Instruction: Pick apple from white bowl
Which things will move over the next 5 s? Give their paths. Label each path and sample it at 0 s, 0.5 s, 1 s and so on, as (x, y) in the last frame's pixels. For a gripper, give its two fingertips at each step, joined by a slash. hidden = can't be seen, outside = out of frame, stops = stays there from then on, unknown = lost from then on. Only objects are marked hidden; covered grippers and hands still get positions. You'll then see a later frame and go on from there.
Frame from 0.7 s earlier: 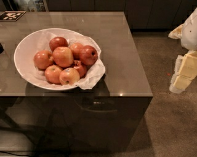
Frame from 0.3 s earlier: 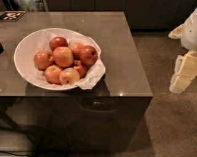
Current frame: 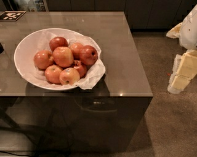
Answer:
robot gripper: (173, 91)/(167, 36) (156, 91)/(145, 28) (147, 88)/(136, 23) (135, 80)/(128, 17) (109, 63)/(109, 6) (94, 61)/(94, 10) (83, 63)/(87, 16) (71, 63)/(76, 19) (60, 64)/(66, 22) (57, 67)/(65, 30) (53, 69)/(62, 35)

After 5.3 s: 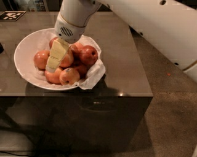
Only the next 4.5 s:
red-yellow apple: (63, 57) (63, 57) (63, 57) (63, 57) (63, 57) (63, 57) (63, 57) (63, 55) (64, 50) (64, 40)
dark red apple: (58, 45) (58, 45) (58, 45) (57, 45) (55, 46) (53, 45) stops
robot gripper: (50, 71)/(60, 37) (53, 72)/(63, 40) (54, 74)/(64, 43) (56, 75)/(65, 46) (57, 71)/(65, 49) (57, 70)/(64, 51) (57, 70)/(64, 51) (58, 66)/(64, 50) (59, 60)/(66, 44) (58, 50)/(66, 34)

